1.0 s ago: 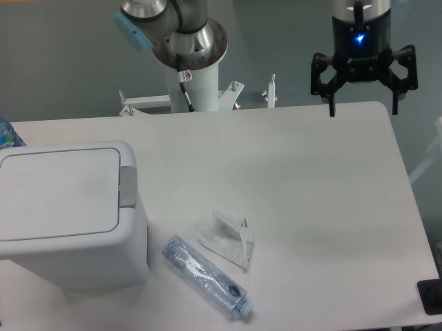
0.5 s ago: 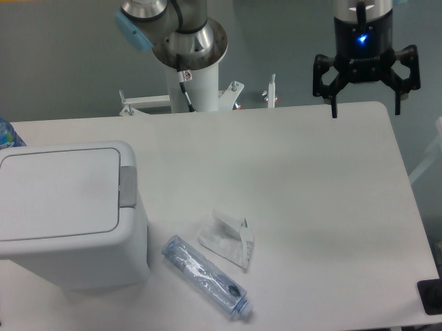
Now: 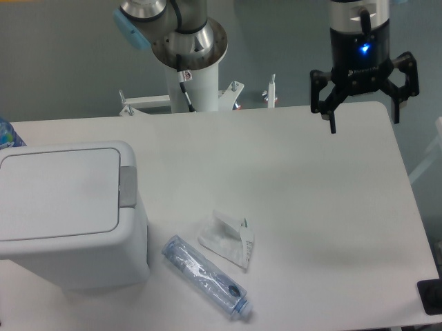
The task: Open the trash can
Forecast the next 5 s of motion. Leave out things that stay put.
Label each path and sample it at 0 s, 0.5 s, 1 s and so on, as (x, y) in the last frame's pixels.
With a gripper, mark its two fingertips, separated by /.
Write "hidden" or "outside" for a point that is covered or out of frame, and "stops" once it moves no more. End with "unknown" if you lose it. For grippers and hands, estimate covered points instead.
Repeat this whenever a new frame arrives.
white trash can lid: (59, 193) (59, 193) (59, 193) (59, 193) (59, 193) (59, 193) (59, 193) (59, 193) (57, 193) (46, 191) (5, 192)
gripper: (392, 120)/(335, 130) (396, 131)/(339, 144) (333, 163)/(282, 175) (277, 182)/(227, 191) (249, 187)/(199, 192) (227, 179)/(177, 182) (197, 182)/(146, 184) (190, 186)/(139, 189) (188, 190)/(137, 193) stops

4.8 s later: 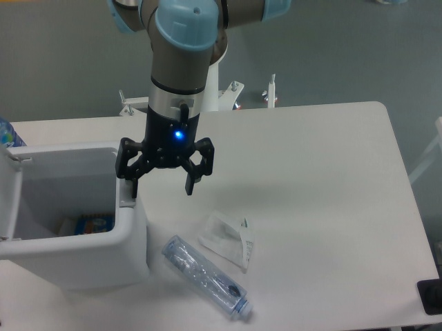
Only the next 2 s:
gripper: (188, 192)/(137, 195) (187, 192)/(135, 194) (226, 186)/(171, 191) (290, 170)/(240, 175) (342, 148)/(291, 151)

